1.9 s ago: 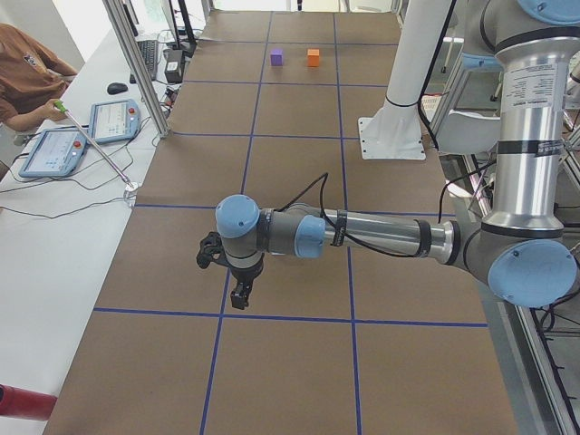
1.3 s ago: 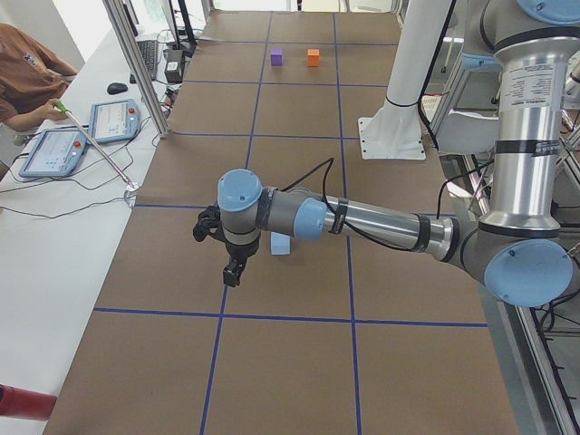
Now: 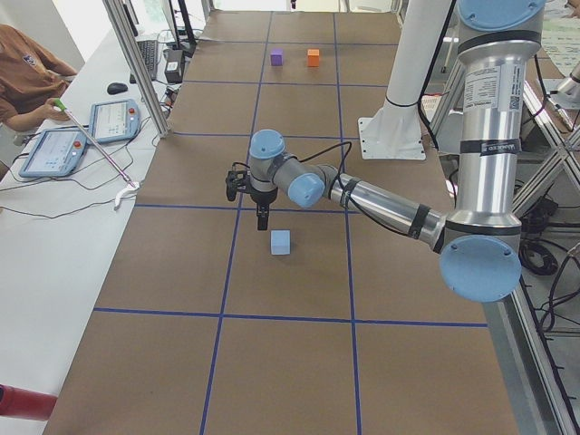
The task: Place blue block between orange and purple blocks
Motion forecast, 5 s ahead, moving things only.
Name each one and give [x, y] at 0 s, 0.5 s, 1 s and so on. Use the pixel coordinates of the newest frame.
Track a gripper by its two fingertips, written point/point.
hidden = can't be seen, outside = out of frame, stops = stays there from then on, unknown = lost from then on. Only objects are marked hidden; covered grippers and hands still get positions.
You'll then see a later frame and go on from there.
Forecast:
light blue block: [280, 242] [280, 242] [280, 242] [280, 242] [280, 242] [277, 209] [274, 169] [271, 129] [271, 122] [272, 124] [274, 127]
robot's left gripper: [261, 230]/[262, 206] [268, 240]/[270, 218] [271, 247]/[273, 225] [278, 252]/[281, 231] [280, 252]/[283, 234] [279, 226]/[281, 213] [267, 174]/[267, 162] [272, 132]/[272, 122] [272, 118]/[272, 110] [271, 127]/[272, 119] [274, 132]/[275, 125]

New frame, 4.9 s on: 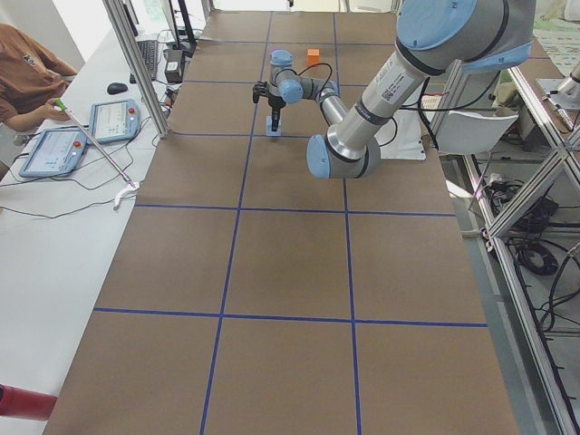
robot's left gripper: [274, 132]/[275, 124] [275, 135]/[276, 127] [270, 132]/[272, 119] [263, 121]/[265, 108] [259, 134]/[263, 119] [251, 159]/[258, 143] [239, 185]/[250, 167] [236, 215]/[249, 195] [236, 223]/[249, 202] stops
robot's right gripper: [289, 7]/[288, 2] [289, 7]/[287, 2] [287, 5]/outside outside outside [261, 27]/[262, 18] [258, 72]/[260, 61] [255, 107]/[256, 95] [261, 122]/[262, 109] [266, 129]/[266, 115] [270, 135]/[269, 121]

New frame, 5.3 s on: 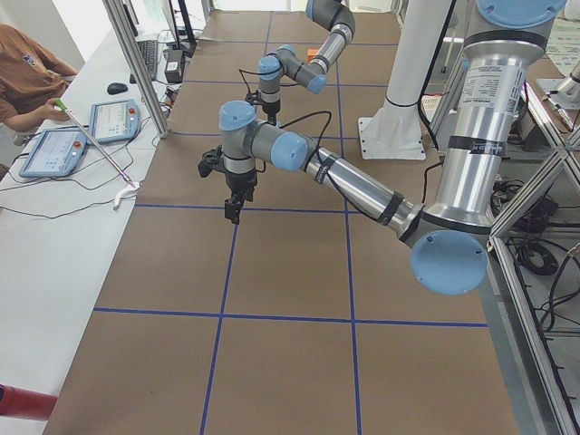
light blue block: hidden hidden [282, 87] [284, 69] [286, 54] [287, 47] [289, 44] [291, 49] [293, 54] stops
robot's right gripper: [271, 136]/[270, 124] [269, 132]/[269, 124] [275, 101]/[275, 94] [280, 68]/[279, 61] [284, 54]/[282, 48] [285, 47]/[283, 42] [286, 45]/[285, 40] [288, 50]/[287, 45] [291, 55]/[289, 50] [293, 58]/[291, 53] [293, 59]/[292, 54]

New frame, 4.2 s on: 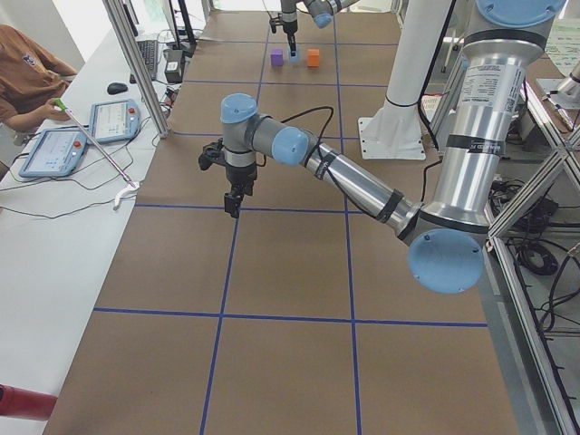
robot's left gripper: [235, 217]/[249, 197] [235, 217]/[248, 196] [235, 217]/[248, 196] [235, 217]/[248, 197] [233, 219]/[247, 198] [231, 243]/[248, 221] [257, 292]/[271, 265] [265, 321]/[277, 291] [266, 314]/[275, 283] [265, 307]/[274, 276] [264, 305]/[274, 274]
robot's right gripper: [292, 56]/[290, 51] [293, 59]/[292, 54] [293, 59]/[291, 53] [291, 56]/[289, 46] [284, 31]/[281, 23] [288, 10]/[284, 2] [293, 6]/outside [297, 8]/[295, 1] [297, 9]/[296, 2] [295, 10]/[295, 3] [292, 10]/[291, 4]

